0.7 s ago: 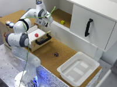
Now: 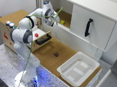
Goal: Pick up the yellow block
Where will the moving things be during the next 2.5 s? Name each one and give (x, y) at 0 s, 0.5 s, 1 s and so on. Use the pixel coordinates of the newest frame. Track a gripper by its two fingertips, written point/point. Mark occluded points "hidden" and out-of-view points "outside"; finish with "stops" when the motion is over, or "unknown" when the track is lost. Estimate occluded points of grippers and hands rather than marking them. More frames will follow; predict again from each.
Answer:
gripper: (57, 23)/(52, 20) (62, 22)/(57, 20) (64, 22)/(58, 20) (65, 21)/(59, 20) (66, 21)/(61, 19) (65, 21)/(61, 20)

